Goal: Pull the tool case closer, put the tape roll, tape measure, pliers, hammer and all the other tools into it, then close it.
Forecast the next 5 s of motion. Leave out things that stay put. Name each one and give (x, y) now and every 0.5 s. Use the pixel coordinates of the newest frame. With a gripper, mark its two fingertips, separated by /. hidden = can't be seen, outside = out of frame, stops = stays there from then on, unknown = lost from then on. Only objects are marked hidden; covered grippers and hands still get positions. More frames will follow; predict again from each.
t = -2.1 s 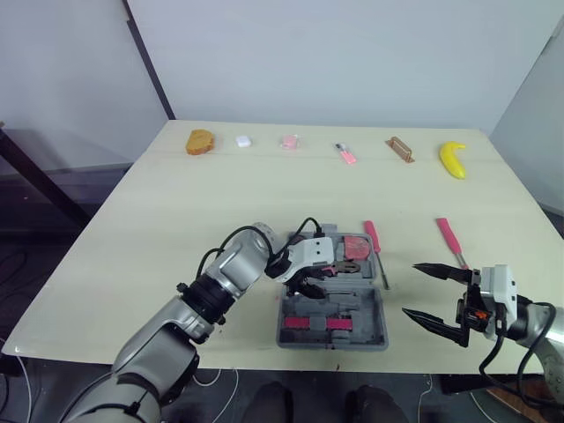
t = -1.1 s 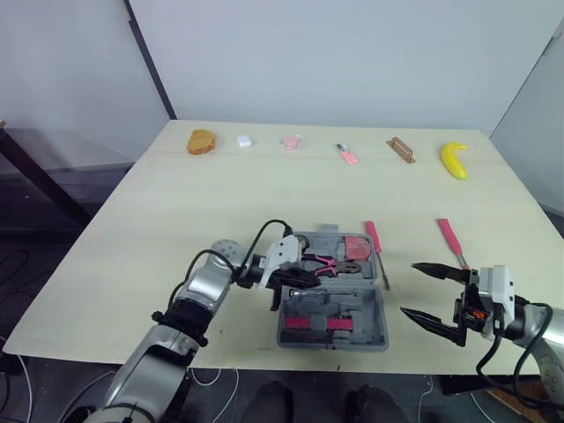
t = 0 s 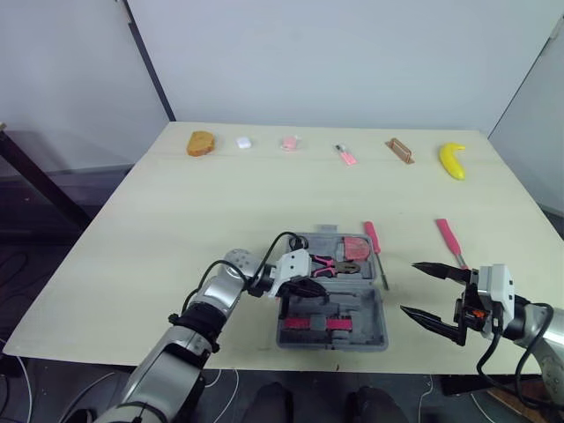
pink-handled hammer: (457, 253) (457, 253) (457, 253) (457, 253) (457, 253) (457, 253) (452, 250) (453, 250) (453, 251) (441, 259) (396, 275)
left gripper: (325, 291)/(327, 294) (306, 278)/(311, 284) (257, 276)/(271, 286) (208, 274)/(230, 288) (195, 256)/(220, 278) (263, 229)/(277, 264) (284, 224)/(293, 265) (288, 223)/(297, 266) (289, 224)/(298, 267) (283, 231)/(290, 273) (265, 246)/(268, 289)
right gripper: (412, 264)/(400, 306) (432, 272)/(415, 306) (473, 285)/(448, 311) (515, 299)/(482, 316) (530, 290)/(493, 299) (492, 249)/(460, 256) (471, 255)/(447, 258) (458, 254)/(449, 256) (458, 254)/(452, 256) (446, 262)/(441, 265) (403, 275)/(400, 281)

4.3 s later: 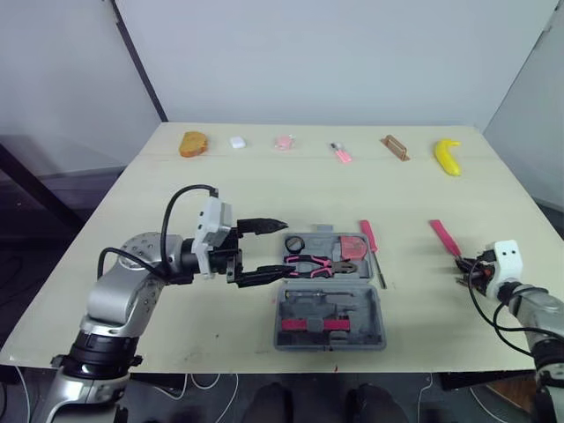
pink-handled hammer: (456, 254) (411, 270) (366, 286) (328, 301) (324, 306) stops
left gripper: (289, 226)/(297, 268) (271, 241)/(275, 284) (253, 256)/(253, 300) (239, 268)/(235, 313) (244, 269)/(239, 315) (246, 269)/(241, 315) (248, 269)/(243, 315) (250, 270)/(245, 315) (223, 276)/(228, 313) (189, 283)/(205, 309) (163, 286)/(189, 305)
right gripper: (460, 257)/(455, 260) (417, 271)/(414, 275) (374, 284)/(372, 291) (338, 297)/(337, 305) (333, 301)/(332, 308) (335, 303)/(334, 311) (329, 303)/(328, 309) (324, 302)/(323, 306) (391, 308)/(379, 313) (476, 316)/(450, 322) (538, 319)/(502, 327)

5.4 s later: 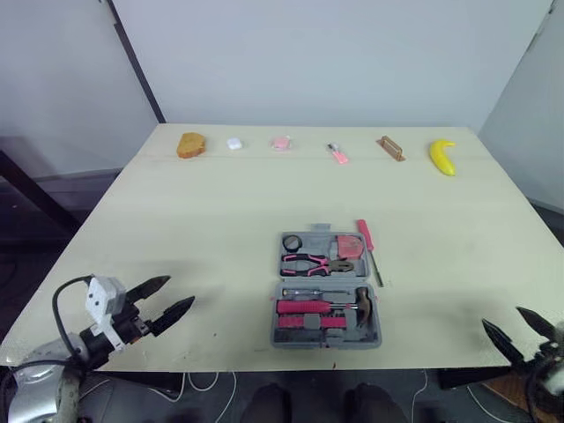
pink-handled screwdriver: (370, 248) (370, 248) (370, 248) (370, 248) (370, 248) (370, 248) (374, 247) (382, 246) (397, 264) (409, 281) (412, 293)
left gripper: (171, 276)/(196, 296) (219, 251)/(235, 282) (258, 232)/(268, 271) (261, 233)/(269, 273) (260, 232)/(269, 272) (260, 232)/(269, 272) (261, 232)/(269, 272) (261, 232)/(270, 272) (264, 243)/(266, 288) (267, 252)/(264, 303) (269, 256)/(263, 310)
right gripper: (516, 307)/(482, 319) (451, 267)/(422, 280) (397, 234)/(372, 248) (388, 231)/(364, 246) (394, 235)/(370, 250) (392, 235)/(369, 251) (388, 233)/(366, 247) (382, 240)/(374, 242) (398, 260)/(389, 264) (411, 280)/(401, 284) (417, 291)/(401, 296)

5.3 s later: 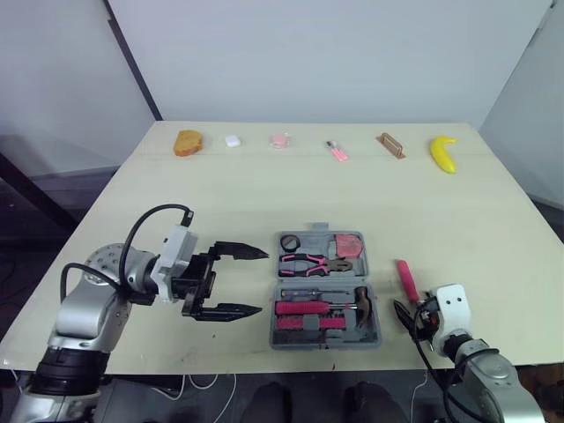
pink-handled screwdriver: (413, 295) (416, 294) (422, 292) (379, 307) (348, 318) (338, 324) (327, 331) (319, 336) stops
left gripper: (270, 256)/(263, 309) (270, 254)/(264, 307) (269, 254)/(263, 307) (253, 274)/(244, 328) (244, 287)/(232, 341) (243, 288)/(231, 342) (241, 288)/(229, 343) (241, 289)/(229, 343) (244, 286)/(232, 341) (246, 283)/(236, 332) (250, 272)/(249, 297)
right gripper: (426, 292)/(394, 300) (420, 292)/(409, 296) (426, 290)/(415, 294) (382, 304)/(375, 312) (350, 314)/(346, 327) (339, 317)/(334, 338) (327, 319)/(322, 349) (317, 323)/(313, 352) (314, 326)/(314, 329) (324, 319)/(323, 322) (357, 293)/(357, 295)

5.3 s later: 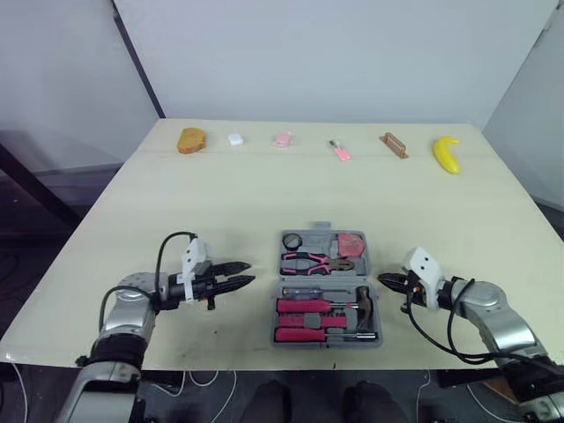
grey tool case: (326, 291) (326, 291) (326, 291) (326, 291) (326, 291) (326, 291) (326, 291) (327, 294) (329, 297) (331, 301) (331, 302)
pink-handled hammer: (325, 307) (325, 307) (325, 307) (325, 307) (325, 307) (325, 307) (325, 307) (327, 310) (329, 314) (332, 318) (332, 320)
pink-handled screwdriver: (319, 336) (319, 336) (319, 336) (319, 336) (319, 336) (319, 336) (319, 336) (321, 340) (323, 344) (326, 349) (326, 351)
clear voltage tester pen: (312, 292) (312, 292) (312, 292) (312, 292) (312, 292) (312, 292) (312, 292) (314, 295) (316, 298) (318, 302) (318, 303)
left gripper: (252, 265)/(256, 277) (235, 273)/(238, 280) (218, 281)/(219, 284) (195, 278)/(206, 293) (211, 265)/(226, 291) (260, 272)/(263, 279) (281, 278)/(281, 280) (285, 281)/(285, 283) (286, 285)/(286, 287) (288, 288)/(288, 290) (288, 290)/(288, 292)
right gripper: (377, 277)/(377, 278) (407, 284)/(406, 286) (436, 292)/(436, 294) (480, 305)/(462, 317) (471, 291)/(445, 313) (390, 277)/(385, 284) (367, 279)/(367, 281) (366, 282)/(366, 284) (369, 286)/(369, 287) (371, 289)/(371, 291) (371, 291)/(371, 292)

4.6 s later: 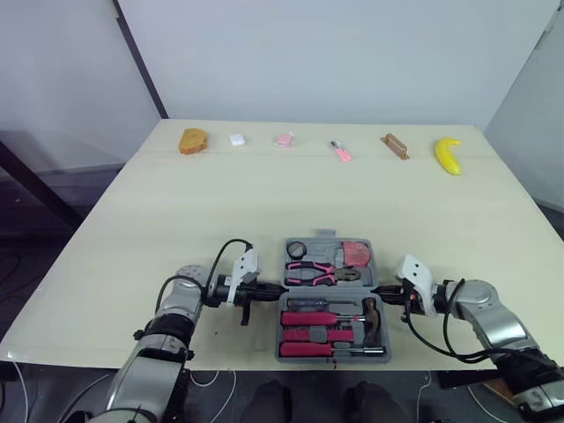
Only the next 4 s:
grey tool case: (331, 301) (331, 303) (330, 304) (330, 304) (330, 304) (329, 303) (326, 301) (327, 300) (332, 324)
left gripper: (288, 289)/(288, 291) (288, 290)/(288, 292) (287, 290)/(287, 292) (279, 288)/(279, 290) (301, 321)/(301, 323) (314, 343)/(314, 346) (313, 340)/(313, 343) (297, 336)/(297, 338) (243, 303)/(245, 312)
right gripper: (371, 290)/(371, 292) (371, 291)/(371, 293) (372, 291)/(372, 293) (389, 279)/(385, 284) (377, 254)/(365, 263) (357, 253)/(352, 254) (350, 252)/(345, 249) (355, 247)/(351, 250) (379, 282)/(381, 300)

